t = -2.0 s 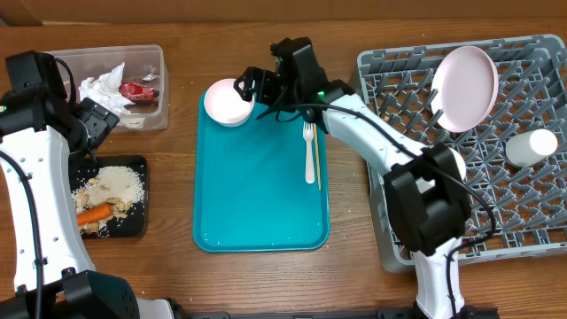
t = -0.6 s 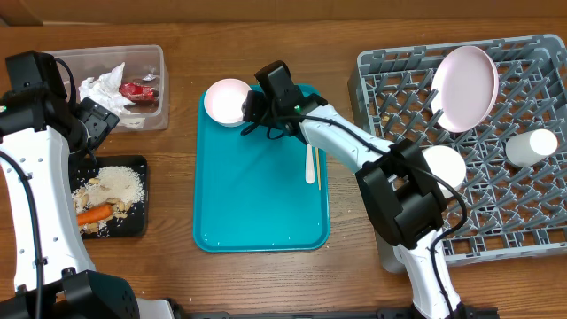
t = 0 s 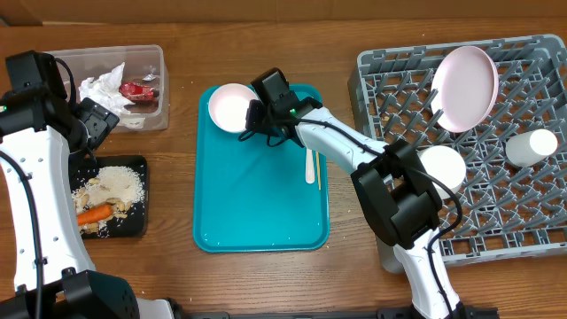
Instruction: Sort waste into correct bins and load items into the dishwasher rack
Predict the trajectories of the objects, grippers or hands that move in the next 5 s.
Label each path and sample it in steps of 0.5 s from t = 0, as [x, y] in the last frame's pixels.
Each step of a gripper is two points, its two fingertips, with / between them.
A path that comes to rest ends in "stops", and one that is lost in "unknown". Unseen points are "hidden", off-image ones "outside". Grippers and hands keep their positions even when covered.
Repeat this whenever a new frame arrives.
small pink bowl: [233, 107] [268, 134] [279, 142] [285, 145] [286, 145] [288, 147] [308, 151] [363, 133] [411, 135] [459, 137] [497, 139]
robot's right gripper: [251, 120]/[260, 122] [294, 141]/[295, 141] [296, 141]/[309, 143] [250, 148]/[276, 144] [255, 150]/[279, 146] [266, 156]/[271, 155] [275, 153]/[275, 153] [369, 111]/[369, 111] [500, 122]/[500, 122] [492, 141]/[492, 141] [499, 132]/[499, 132]

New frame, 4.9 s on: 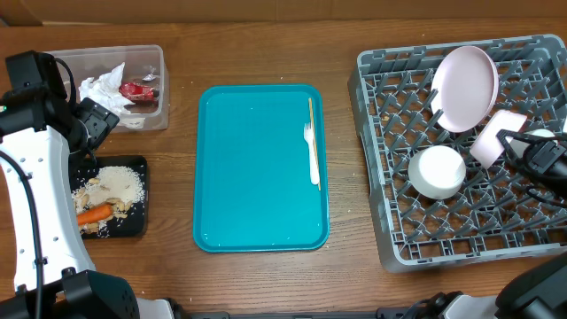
small pink bowl: [498, 138] [495, 140] [501, 152] [512, 175] [517, 182] [517, 182] [517, 182] [516, 186] stops
robot's right gripper: [498, 133]/[498, 133] [496, 135]/[496, 135] [503, 145]/[503, 148] [519, 175]/[522, 183] [535, 179]/[539, 188] [533, 163]/[533, 163] [536, 168]/[536, 169] [525, 181]/[525, 181] [521, 201]/[521, 201] [447, 133]/[470, 156] [310, 130]/[351, 131]

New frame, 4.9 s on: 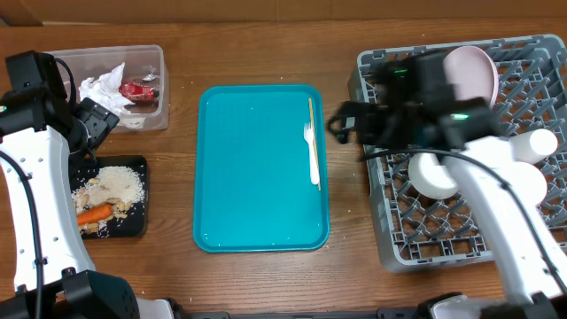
white plastic fork: [312, 154] [312, 154] [312, 154] [307, 157] [298, 159] [297, 161] [296, 162] [302, 155] [337, 113] [381, 89] [376, 93]
robot's right gripper: [328, 127]/[368, 131] [284, 147]/[322, 146] [286, 155]/[319, 154] [280, 164]/[312, 162] [286, 165]/[304, 164] [295, 170]/[310, 168] [294, 174]/[299, 173] [291, 171]/[296, 170] [325, 130]/[330, 130] [392, 98]/[398, 98] [377, 110]/[393, 111]

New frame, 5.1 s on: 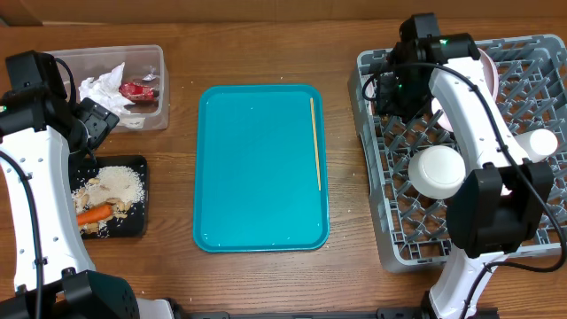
wooden chopstick: [315, 144] [315, 144] [315, 144] [315, 144] [299, 144] [293, 147] [324, 143] [354, 139] [384, 136] stops
robot's right gripper: [376, 114]/[393, 115] [298, 121]/[333, 119] [287, 141]/[320, 139] [288, 148]/[320, 147] [299, 152]/[301, 152] [296, 151]/[296, 151] [388, 80]/[388, 80] [383, 93]/[394, 94] [385, 109]/[398, 110] [329, 111]/[353, 113] [248, 118]/[285, 105]

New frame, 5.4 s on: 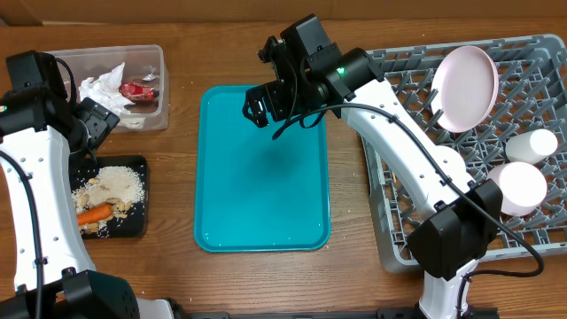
robot's right gripper: [246, 114]/[283, 101] [246, 114]/[283, 100] [261, 117]/[300, 103] [303, 99]/[348, 86] [357, 91]/[405, 78] [380, 149]/[425, 135] [384, 179]/[429, 164] [396, 181]/[446, 169] [401, 178]/[451, 170] [397, 184]/[444, 177] [397, 183]/[444, 177]

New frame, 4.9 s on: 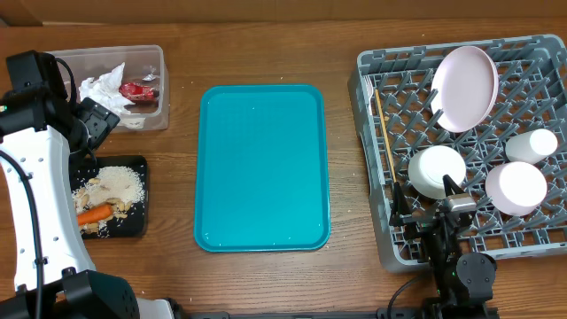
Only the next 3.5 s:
robot's left gripper: [75, 168]/[106, 127] [75, 168]/[106, 127] [72, 165]/[104, 122] [118, 181]/[153, 148] [152, 177]/[194, 173] [142, 192]/[186, 185] [138, 192]/[183, 185] [137, 192]/[183, 185]

